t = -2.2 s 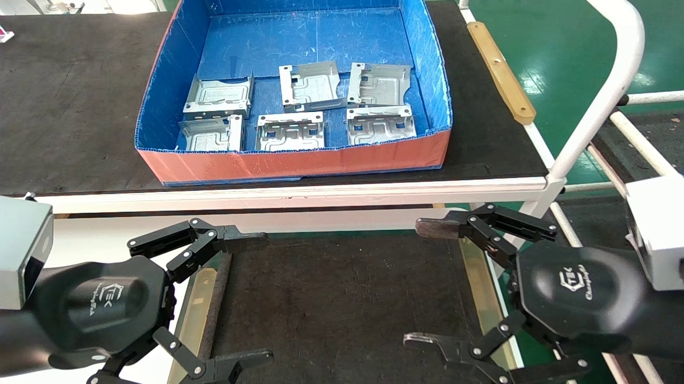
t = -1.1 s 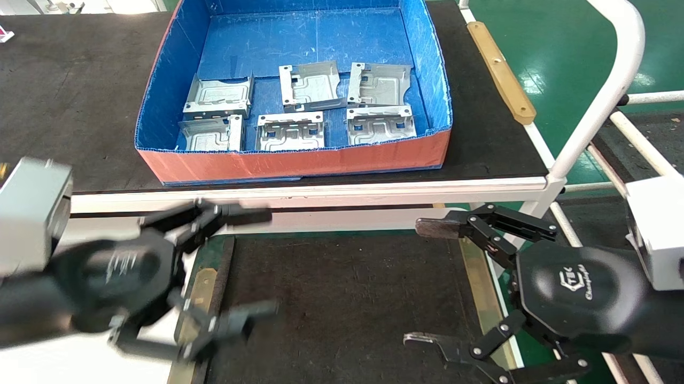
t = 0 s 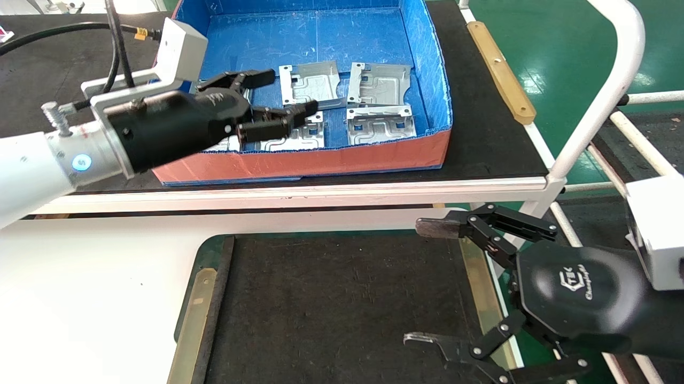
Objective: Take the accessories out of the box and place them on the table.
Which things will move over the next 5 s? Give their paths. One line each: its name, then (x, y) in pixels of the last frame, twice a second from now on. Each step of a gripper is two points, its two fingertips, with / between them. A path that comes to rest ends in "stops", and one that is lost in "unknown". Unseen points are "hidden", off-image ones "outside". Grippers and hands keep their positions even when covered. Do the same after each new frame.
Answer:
silver metal bracket: (311, 86) (311, 86) (311, 86) (311, 86) (312, 86) (313, 87) (314, 84) (312, 74) (311, 64) (287, 91) (250, 143)
robot's left gripper: (301, 100)/(268, 74) (296, 86)/(261, 68) (304, 82)/(269, 68) (304, 88)/(268, 76) (300, 92)/(265, 80) (300, 92)/(269, 81) (295, 88)/(278, 82) (288, 80)/(281, 78) (281, 57)/(276, 55) (255, 33)/(249, 30) (221, 104)/(216, 98)
robot's right gripper: (437, 323)/(440, 238) (437, 323)/(440, 238) (437, 323)/(440, 238) (437, 323)/(440, 238) (438, 322)/(440, 238) (436, 319)/(439, 239) (428, 306)/(431, 248) (422, 286)/(423, 263) (421, 277)/(422, 271) stops

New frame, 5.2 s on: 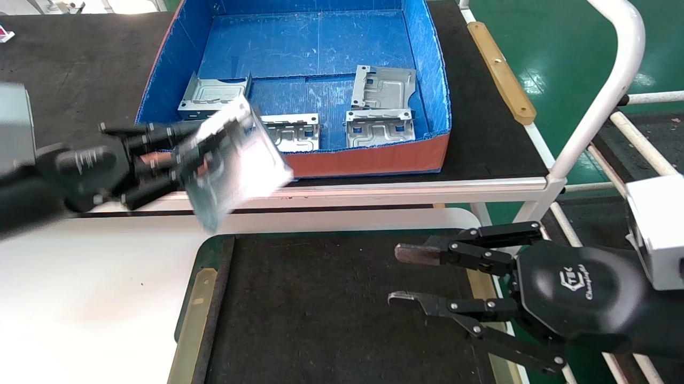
silver metal bracket: (235, 163) (270, 247) (306, 331) (348, 294) (381, 297) (381, 302) (389, 301) (413, 302) (433, 304) (436, 300) (439, 296)
robot's left gripper: (218, 142)/(214, 135) (245, 239)/(242, 232) (291, 283)/(290, 276) (330, 266)/(328, 259) (358, 267)/(357, 261) (363, 274)/(361, 267) (367, 272)/(365, 265) (404, 280)/(403, 273) (414, 262)/(413, 256) (423, 265)/(421, 259) (420, 264)/(418, 258)
robot's right gripper: (422, 285)/(423, 264) (427, 304)/(430, 249) (435, 318)/(438, 240) stops

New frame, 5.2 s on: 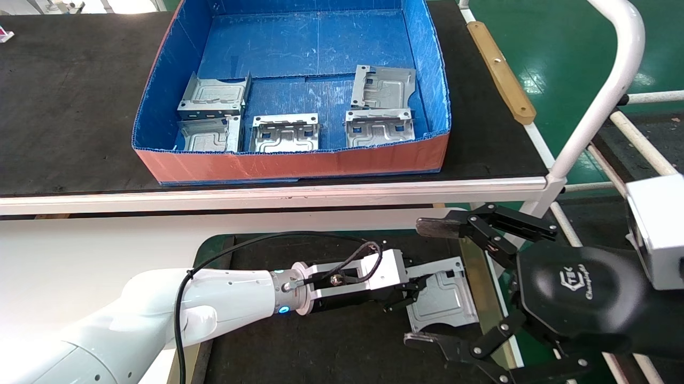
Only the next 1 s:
robot's left gripper: (421, 265)/(419, 258) (421, 268)/(418, 255) (420, 275)/(412, 246)

